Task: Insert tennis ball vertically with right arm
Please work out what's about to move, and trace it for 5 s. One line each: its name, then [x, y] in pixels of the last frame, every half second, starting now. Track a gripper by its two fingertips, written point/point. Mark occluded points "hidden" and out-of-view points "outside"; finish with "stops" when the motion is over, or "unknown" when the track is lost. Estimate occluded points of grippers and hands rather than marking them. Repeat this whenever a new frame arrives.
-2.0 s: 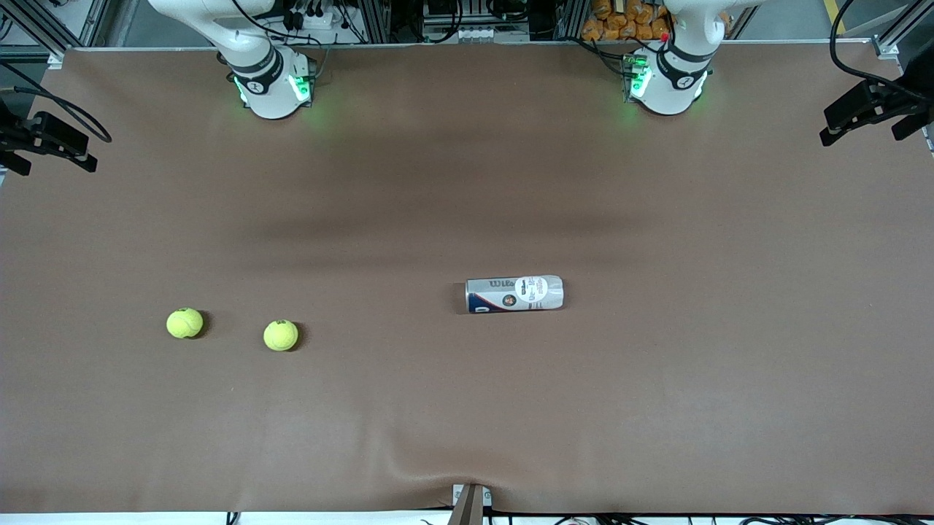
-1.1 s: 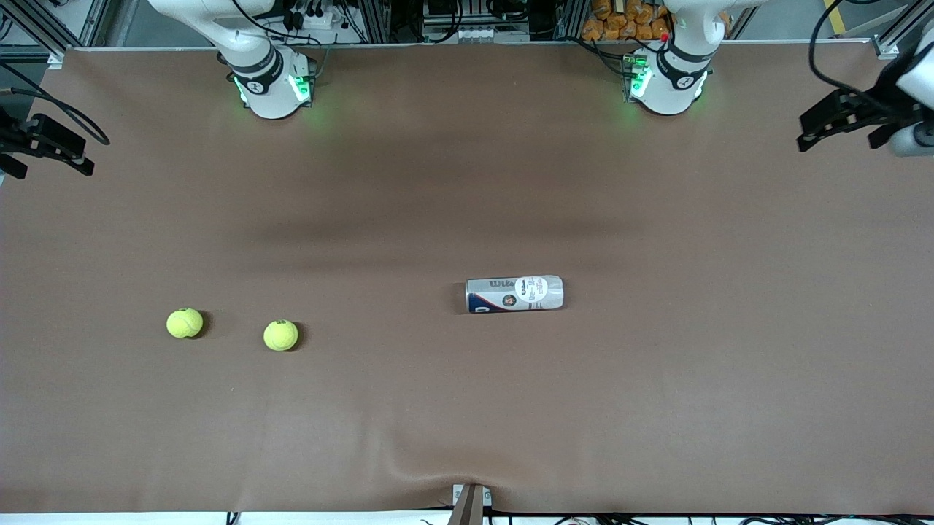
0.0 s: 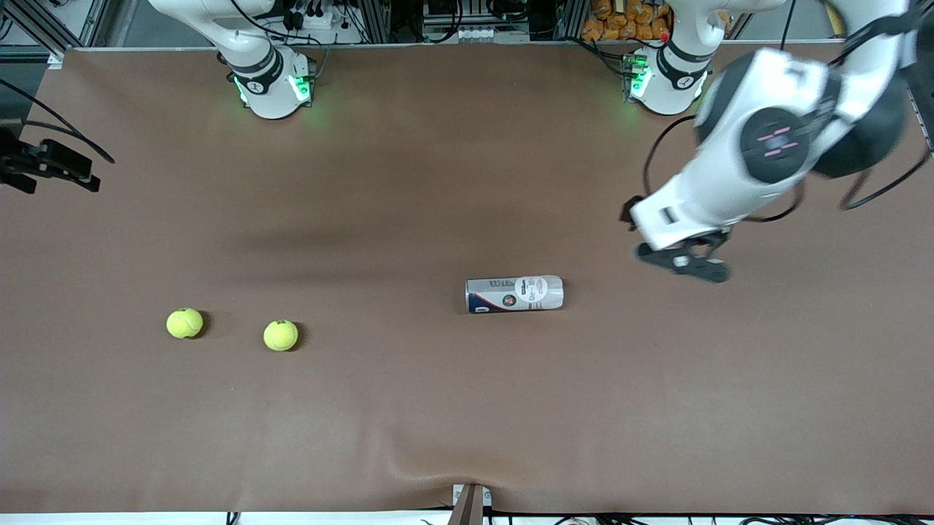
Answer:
robot's left gripper: [632, 227]/[684, 242] [579, 237]/[624, 257] [540, 257]/[576, 286] [526, 268]/[550, 303] [522, 270]/[537, 308] [516, 271]/[525, 308] [518, 275]/[524, 311] [524, 279]/[528, 315] [529, 282]/[532, 317] stops
robot's right gripper: [38, 189]/[97, 187] [73, 231]/[125, 231] [113, 259]/[162, 258] [182, 295]/[227, 294] [224, 315]/[265, 319] [246, 328]/[285, 332] [270, 333]/[307, 339] [266, 334]/[303, 340] [267, 334]/[304, 340] [271, 338]/[303, 344] [272, 343]/[298, 347]

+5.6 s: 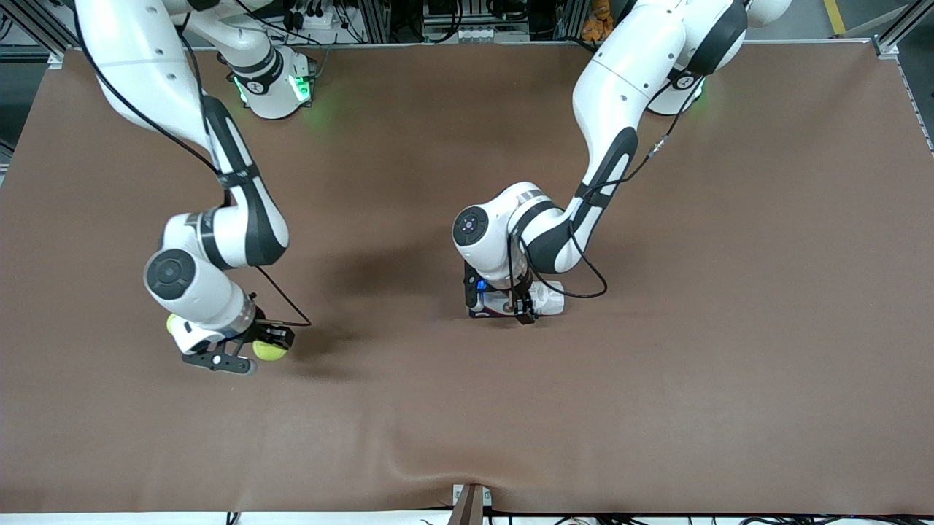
yellow tennis ball: [270, 343] [227, 317] [183, 291] [159, 277] [158, 276] [158, 276] [193, 276] [233, 277] [274, 277] [321, 284] [369, 290]
white and blue tennis ball can: [515, 299] [491, 297] [467, 294] [431, 293] [381, 292] [385, 293] [390, 294] [396, 295] stops
robot's left gripper: [530, 285]/[533, 316] [527, 286]/[530, 315] [501, 285]/[504, 315] [436, 286]/[447, 316] [385, 292]/[403, 321] [378, 294]/[397, 322] [389, 297]/[407, 323] [395, 297]/[413, 322] stops
robot's right gripper: [257, 340]/[285, 345] [217, 318]/[248, 324] [161, 280]/[196, 285] [143, 272]/[180, 278] [143, 271]/[180, 277] [143, 271]/[180, 277] [152, 272]/[189, 276] [202, 272]/[237, 279] [263, 269]/[295, 281] [343, 278]/[371, 295] [369, 279]/[395, 296]

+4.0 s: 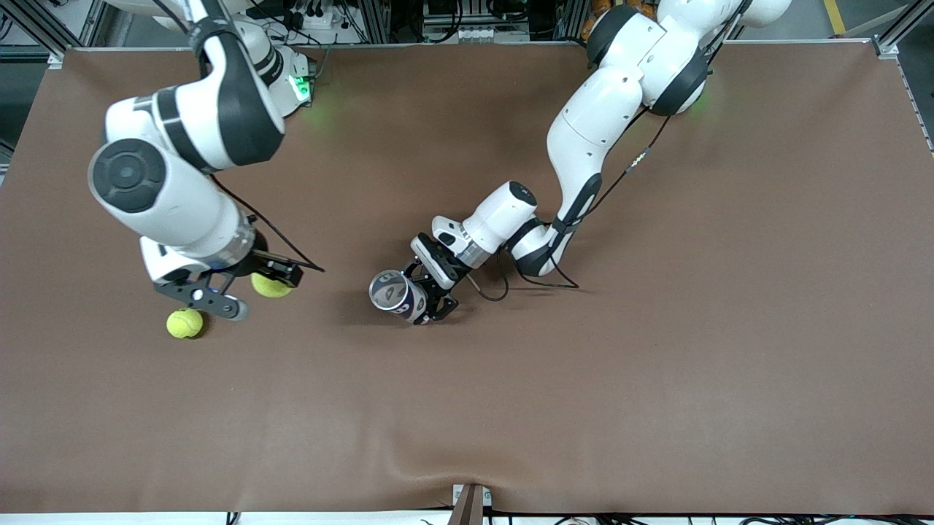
yellow tennis ball: [271, 277] [319, 284] [367, 290] hidden hidden hidden [409, 306] stops
robot's right gripper: [260, 269]/[293, 281] [340, 278]/[368, 294] [369, 279]/[395, 296] [366, 274]/[401, 296] [356, 277]/[395, 302] [242, 286]/[286, 307] [121, 307]/[167, 320] [115, 340]/[160, 344] [144, 339]/[187, 337] [148, 328]/[189, 325] [153, 327]/[193, 324]

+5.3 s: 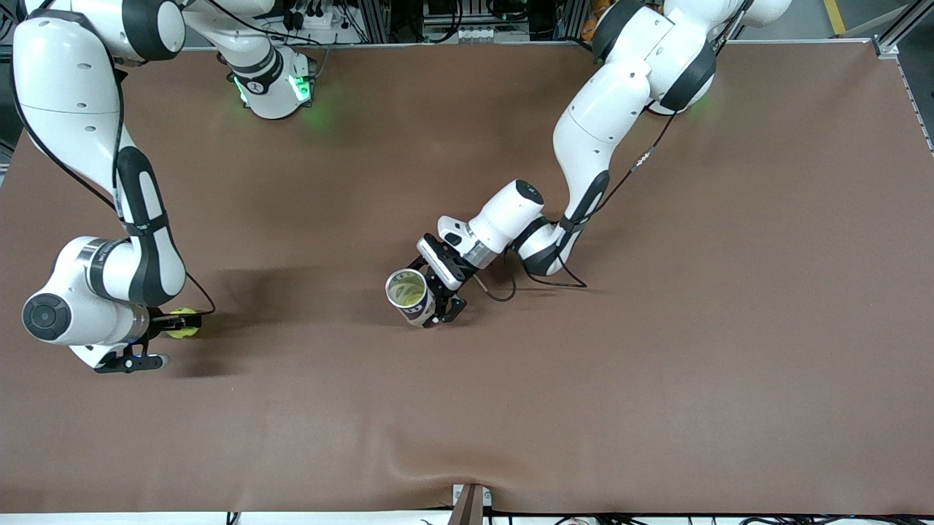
yellow tennis ball: [182, 322] [180, 324] [178, 322] [219, 308] [277, 292] [341, 279] [369, 281] [383, 288] [398, 295] [406, 294] [411, 294]
robot's right gripper: [156, 325]/[195, 323] [164, 326]/[192, 324] [158, 324]/[187, 323] [205, 307]/[236, 312] [259, 287]/[289, 300] [330, 270]/[358, 288] [379, 265]/[405, 283] [384, 271]/[411, 289] [377, 266]/[415, 292] [371, 270]/[410, 296] [298, 264]/[340, 291]

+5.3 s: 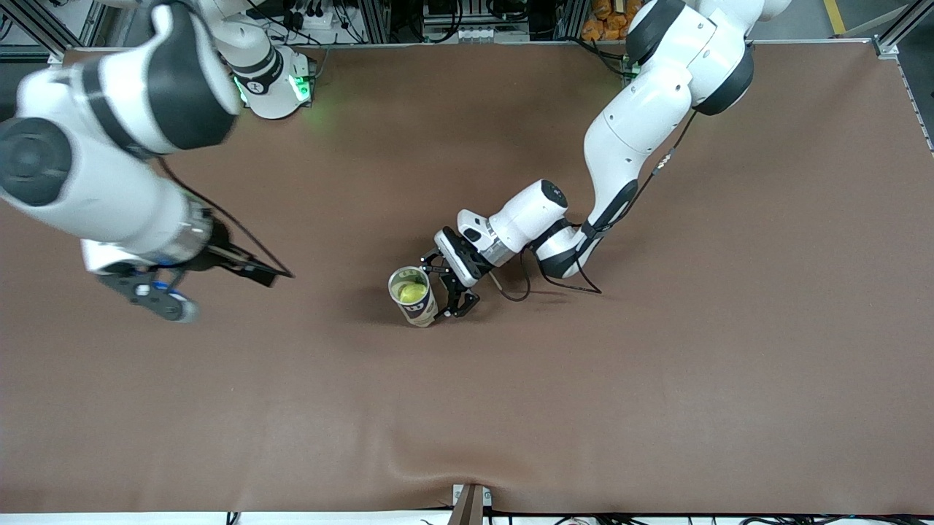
robot's left gripper: [414, 283]/[434, 317] [426, 274]/[446, 308] [450, 290]/[473, 324] [475, 312]/[503, 344] [485, 332]/[518, 362] [511, 343]/[547, 370] [523, 346]/[562, 371] [539, 347]/[580, 369] [547, 343]/[590, 362] [555, 335]/[600, 352] [581, 320]/[629, 333]
robot's right gripper: [223, 253]/[269, 277] [126, 255]/[176, 275] [76, 265]/[129, 284] [64, 265]/[117, 284] [46, 251]/[101, 270] [41, 219]/[94, 238] [26, 201]/[78, 215] [21, 201]/[71, 213] [23, 202]/[73, 214] [24, 198]/[75, 209] [8, 185]/[69, 188]

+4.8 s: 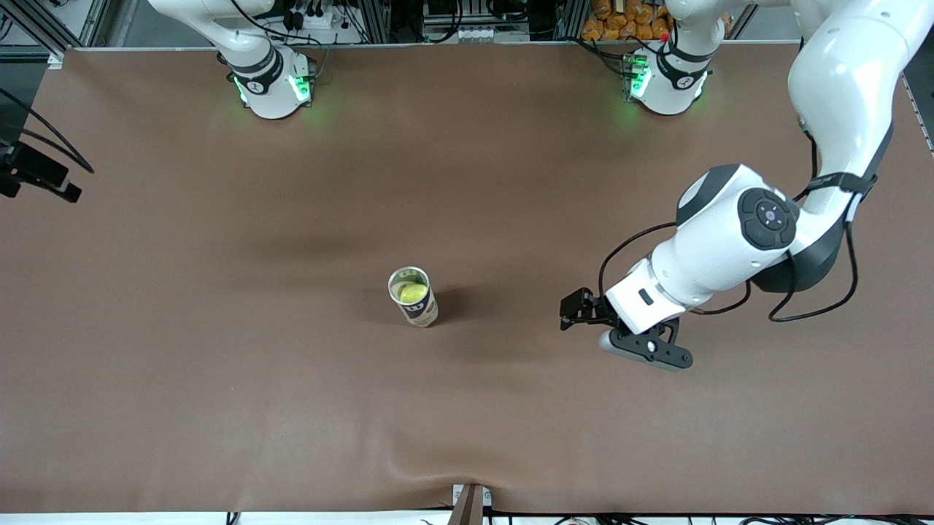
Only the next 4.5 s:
robot's left gripper: [564, 327]/[611, 341] [639, 306]/[693, 314] [733, 282]/[791, 279] [756, 257]/[819, 251] [742, 244]/[807, 238] [749, 232]/[814, 222] [781, 219]/[843, 205] [794, 207]/[856, 192] [784, 198]/[841, 184] [769, 175]/[830, 169]
robot's right gripper: [20, 192]/[77, 197] [6, 180]/[70, 181] [11, 181]/[75, 181] [13, 183]/[77, 183] [13, 183]/[77, 183] [13, 184]/[77, 183] [13, 184]/[77, 184] [13, 185]/[78, 185] [14, 186]/[78, 185] [25, 177]/[88, 176]

